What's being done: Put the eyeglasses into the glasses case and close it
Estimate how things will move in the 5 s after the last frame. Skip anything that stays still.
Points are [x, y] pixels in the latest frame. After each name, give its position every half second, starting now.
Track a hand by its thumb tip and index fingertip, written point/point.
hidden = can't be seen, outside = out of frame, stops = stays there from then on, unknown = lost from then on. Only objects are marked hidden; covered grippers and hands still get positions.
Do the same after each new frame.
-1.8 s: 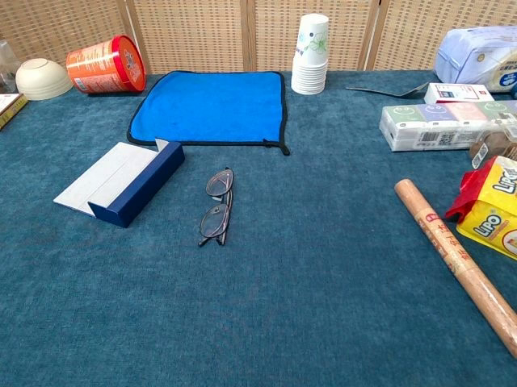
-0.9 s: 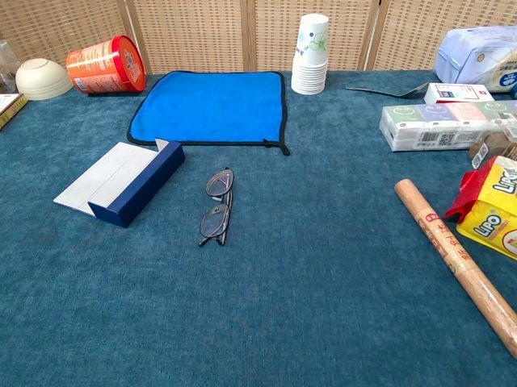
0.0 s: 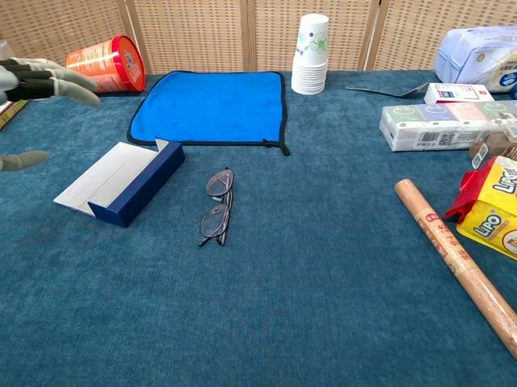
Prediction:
wire-rimmed eyeglasses: [217, 206] [217, 206] [217, 206] [217, 206] [217, 206] [220, 208] [224, 210] [226, 215] [223, 206] [200, 167] [130, 138]
silver five-fingered robot hand: [46, 156]/[99, 103] [115, 168]/[170, 130] [176, 178]/[229, 152] [194, 191]/[245, 171] [211, 200]/[256, 185] [223, 202]/[262, 191] [228, 202]/[264, 195] [229, 208]/[245, 205] [223, 201]/[229, 198] [197, 163]/[203, 157] [126, 134]/[131, 126]

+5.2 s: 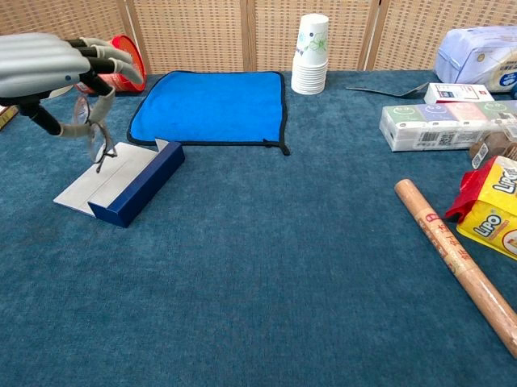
wire-rimmed eyeglasses: [94, 132] [73, 156] [85, 168] [87, 178] [87, 178] [87, 178] [87, 178] [87, 178] [90, 178] [104, 178] [120, 178]
silver five-fingered robot hand: [88, 129]/[94, 121] [69, 154]/[75, 146] [84, 164]/[90, 158] [92, 152]/[133, 124] [37, 156]/[86, 116] [21, 173]/[74, 123] [44, 167]/[97, 120] [46, 162]/[95, 114] [65, 162]/[112, 117] [99, 153]/[145, 109] [130, 148]/[179, 102]

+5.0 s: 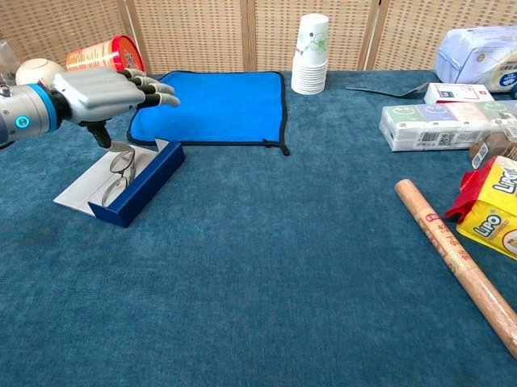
silver five-fingered robot hand: [130, 148]/[179, 102] [107, 141]/[155, 93] [106, 159]/[155, 114] [123, 160]/[174, 116] [136, 160]/[188, 116] [129, 169]/[183, 124] [129, 180]/[186, 135] [141, 180]/[199, 134] [135, 180]/[193, 131] [116, 195]/[174, 142] [107, 209]/[162, 153]

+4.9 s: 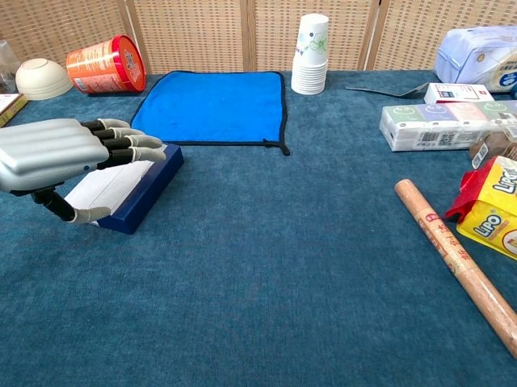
wire-rimmed eyeglasses: hidden [138, 188] [141, 187] [155, 182] [179, 173] [179, 173] [179, 173] [180, 173] [180, 173] [175, 178] [141, 204]
navy blue glasses case: [122, 188] [122, 188] [123, 187] [132, 184] [155, 186] [155, 186] [155, 186] [156, 186] [155, 186] [150, 191] [122, 228]
silver five-fingered robot hand: [109, 211]/[165, 157] [99, 202]/[152, 136] [97, 211]/[148, 149] [121, 212]/[171, 149] [208, 186]/[251, 123] [207, 122]/[230, 90] [213, 119]/[227, 106] [217, 125]/[230, 116] [220, 119]/[232, 112] [215, 131]/[228, 123] [150, 153]/[178, 144]

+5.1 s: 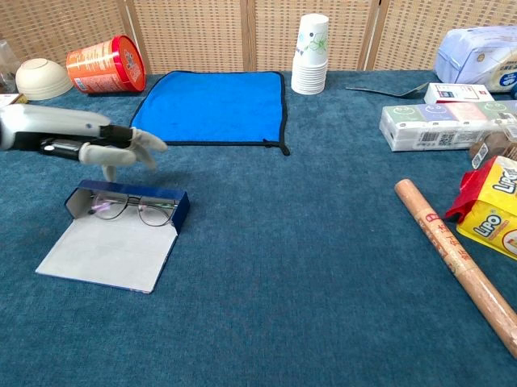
wire-rimmed eyeglasses: [132, 210] [118, 221] [115, 223] [122, 231] [132, 243] [132, 257] [128, 266] [127, 268] [126, 268] [125, 270] [105, 287]
navy blue glasses case: [115, 236] [110, 251] [109, 254] [113, 262] [120, 275] [119, 290] [114, 301] [113, 304] [112, 305] [110, 308] [91, 328]
silver five-fingered robot hand: [134, 158]/[166, 148] [94, 178]/[133, 164] [82, 192]/[122, 174] [100, 208]/[140, 187] [122, 223]/[162, 200] [119, 239]/[164, 212] [105, 252]/[155, 217] [97, 256]/[146, 212] [104, 248]/[147, 199] [121, 281]/[166, 227] [98, 306]/[149, 246]

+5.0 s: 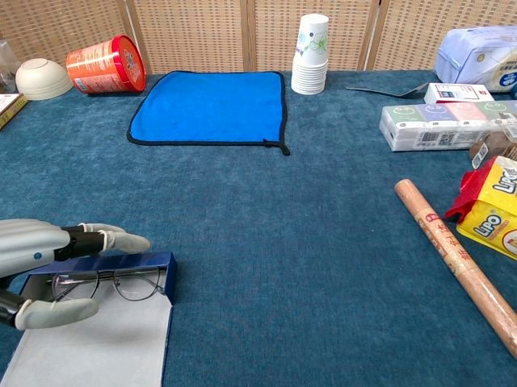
wire-rimmed eyeglasses: [105, 287] [101, 291] [102, 298] [105, 308] [106, 313] [114, 318] [106, 327] stops
navy blue glasses case: [91, 328] [88, 333] [90, 341] [94, 352] [95, 357] [99, 364] [92, 374] stops
silver five-fingered robot hand: [98, 306]/[149, 246] [71, 316]/[124, 251] [52, 327]/[107, 259] [61, 341]/[116, 268] [69, 341]/[124, 267] [90, 355]/[148, 278] [78, 368]/[137, 287] [37, 334]/[93, 230] outside outside outside

